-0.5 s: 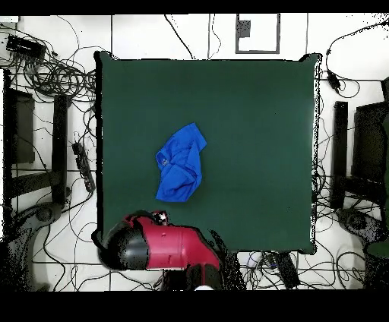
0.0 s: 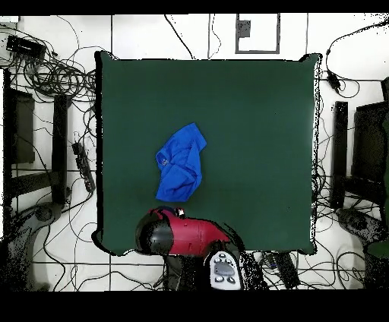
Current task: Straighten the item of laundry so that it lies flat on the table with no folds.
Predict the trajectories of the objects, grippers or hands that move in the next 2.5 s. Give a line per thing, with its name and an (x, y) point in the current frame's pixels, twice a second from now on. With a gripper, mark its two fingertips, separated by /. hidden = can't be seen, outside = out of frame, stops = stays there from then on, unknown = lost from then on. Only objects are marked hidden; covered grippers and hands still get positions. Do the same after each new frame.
gripper: (166, 209)/(178, 209) (169, 213)/(180, 212) (170, 212)/(180, 211) (169, 212)/(180, 212) (171, 211)/(183, 211) (177, 193)/(190, 192)

